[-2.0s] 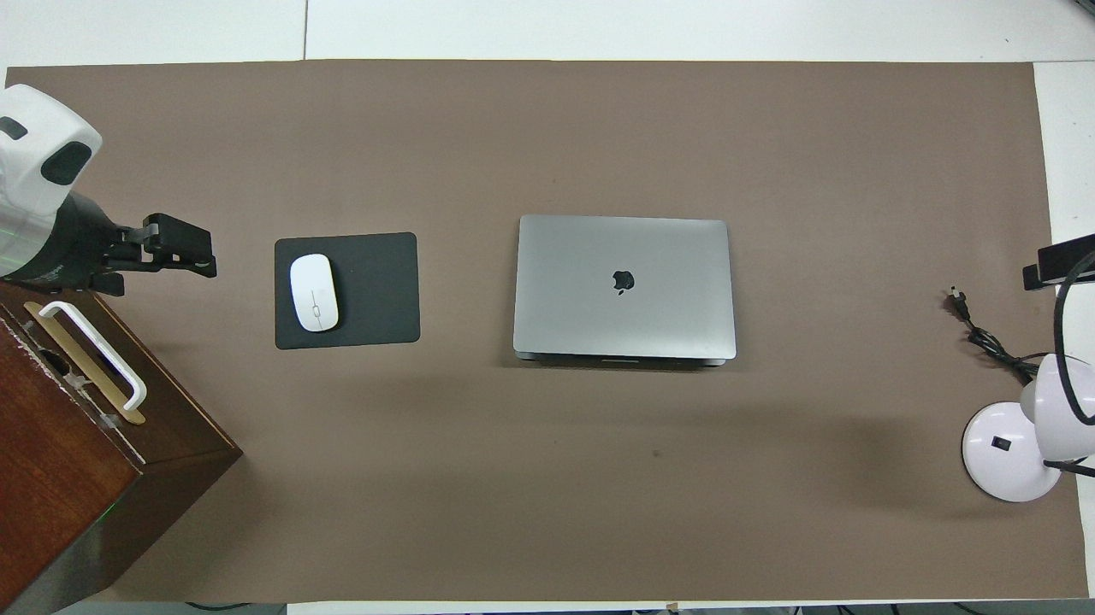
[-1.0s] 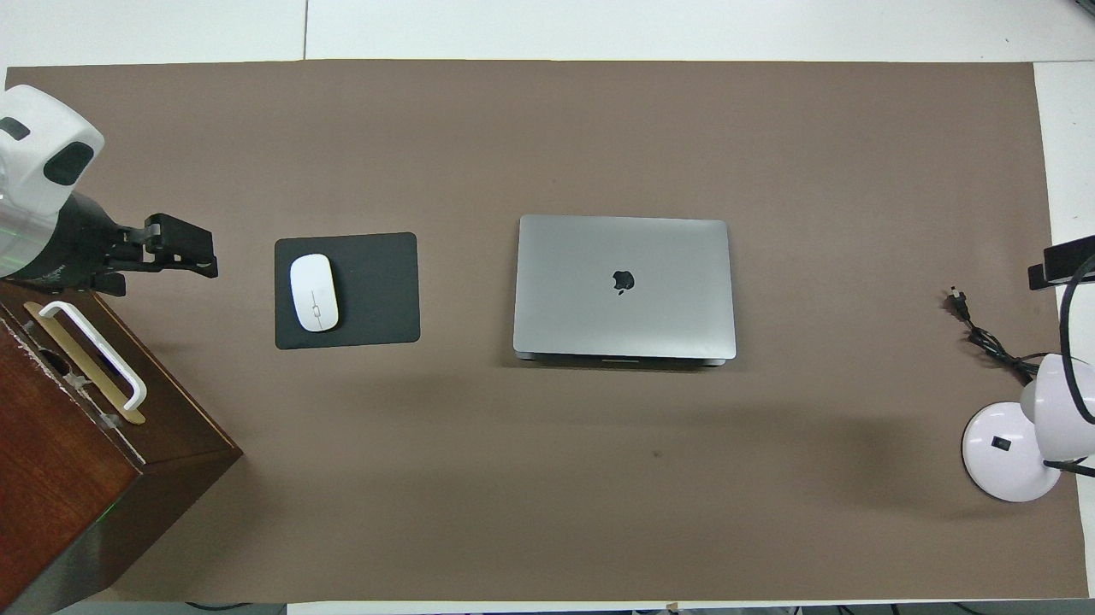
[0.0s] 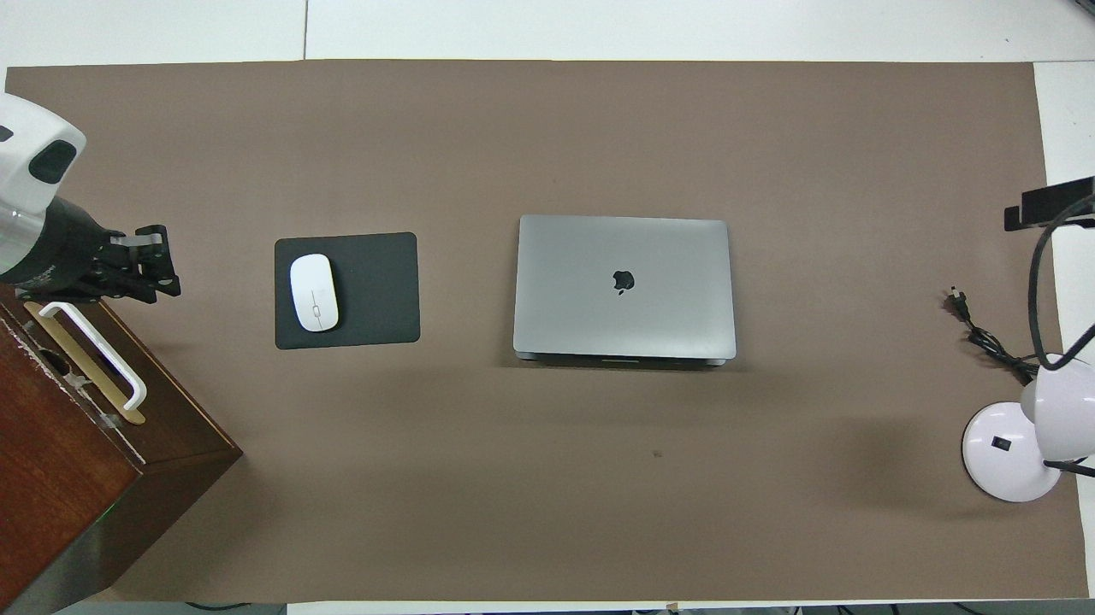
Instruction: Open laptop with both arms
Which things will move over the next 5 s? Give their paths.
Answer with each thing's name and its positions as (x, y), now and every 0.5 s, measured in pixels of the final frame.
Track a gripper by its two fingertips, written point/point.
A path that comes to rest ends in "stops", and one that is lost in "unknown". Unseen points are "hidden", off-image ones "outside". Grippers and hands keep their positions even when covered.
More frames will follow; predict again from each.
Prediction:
robot's left gripper: (176, 284)/(150, 292) (217, 299)/(217, 300) (267, 299)/(266, 299) (334, 293)/(335, 293) (369, 303)/(369, 304) (405, 309)/(405, 310) (462, 332)/(463, 332) (489, 339)/(489, 340) (510, 338)/(510, 338) (523, 337)/(524, 338) (526, 338)/(526, 339)
robot's right gripper: outside/(1013, 218) (1035, 192)/(948, 185) (917, 209)/(847, 192) (793, 262)/(739, 231) (734, 329)/(690, 285) (678, 382)/(641, 332) (692, 377)/(653, 335) (692, 365)/(652, 329) (690, 360)/(651, 327) (673, 384)/(635, 352) (675, 384)/(638, 352)

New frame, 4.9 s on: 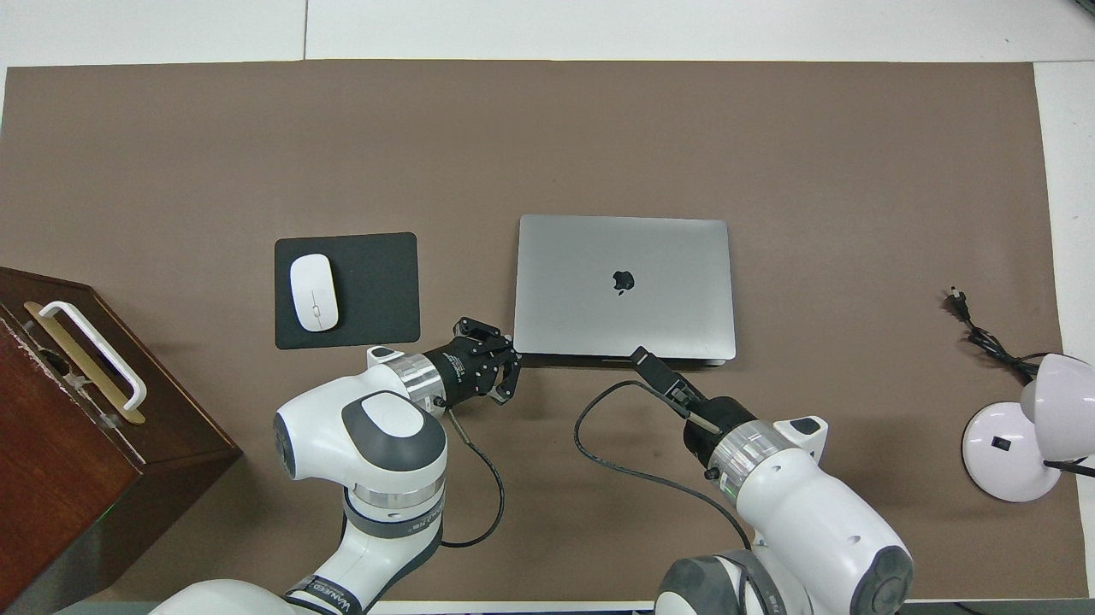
robot's right gripper: (674, 385)/(637, 353) (673, 380)/(635, 349) (668, 373)/(630, 341) (661, 365)/(623, 333) (658, 361)/(619, 328) (659, 353)/(621, 320) (657, 348)/(619, 315) (650, 336)/(611, 303) (639, 315)/(600, 281) (635, 294)/(597, 257) (634, 270)/(597, 230)

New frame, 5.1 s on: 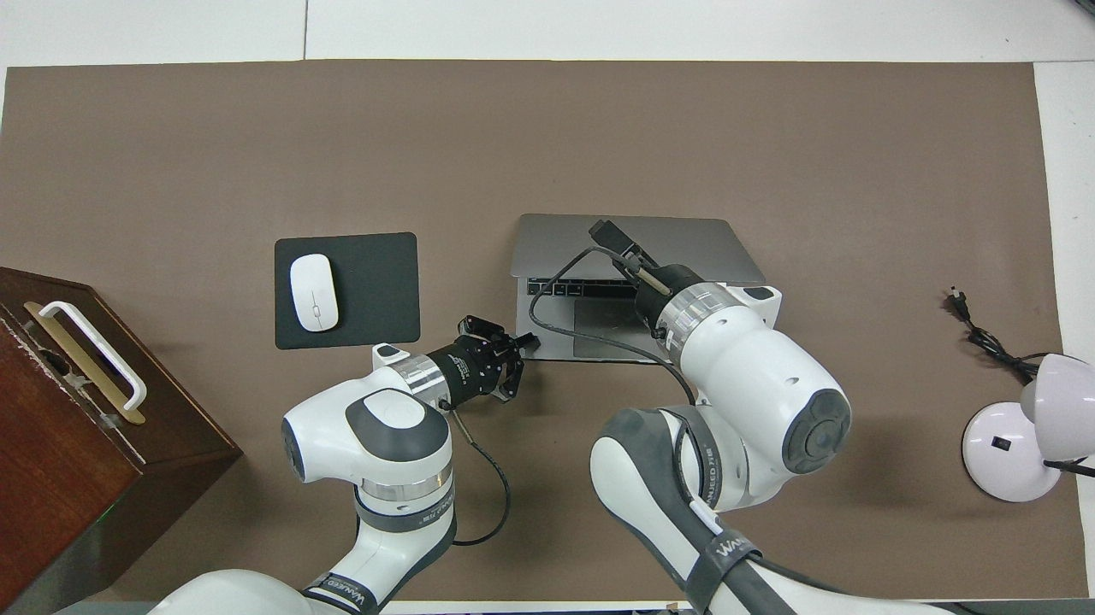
silver laptop: (628, 287) (626, 287) (625, 287) (626, 280) (628, 268) (630, 263) (630, 254) stops
robot's left gripper: (529, 335)/(529, 335) (529, 335)/(529, 335) (529, 335)/(529, 335) (529, 335)/(529, 335) (529, 335)/(529, 335) (529, 335)/(529, 335) (529, 332)/(529, 333) (529, 332)/(529, 333) (529, 332)/(529, 333) (529, 326)/(529, 326) (519, 306)/(520, 306)
robot's right gripper: (634, 267)/(597, 226) (633, 245)/(595, 202) (634, 225)/(597, 180) (638, 210)/(599, 163) (641, 195)/(603, 149) (642, 186)/(604, 139) (637, 171)/(598, 124) (637, 163)/(598, 115) (631, 167)/(590, 119) (655, 193)/(618, 140) (662, 275)/(633, 214)

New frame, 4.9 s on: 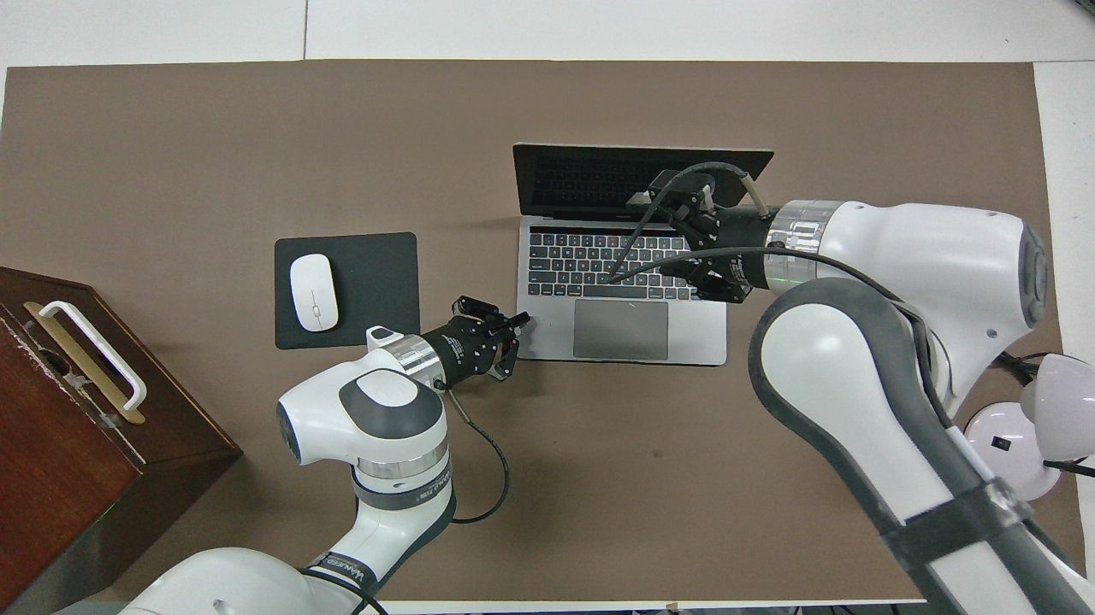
robot's left gripper: (524, 314)/(524, 314) (504, 260)/(504, 260) (462, 202)/(462, 203) (384, 208)/(384, 209) (297, 232)/(296, 233) (203, 291)/(202, 292) (183, 318)/(148, 331) (187, 286)/(105, 319) (179, 284)/(95, 311) (174, 282)/(89, 308) (175, 295)/(88, 314)
robot's right gripper: (663, 263)/(633, 204) (720, 304)/(681, 248) (820, 278)/(764, 240) (888, 274)/(815, 259) (948, 258)/(869, 253) (999, 237)/(908, 242) (1052, 244)/(957, 246) (1088, 253)/(988, 253) (1089, 255)/(989, 254) stops

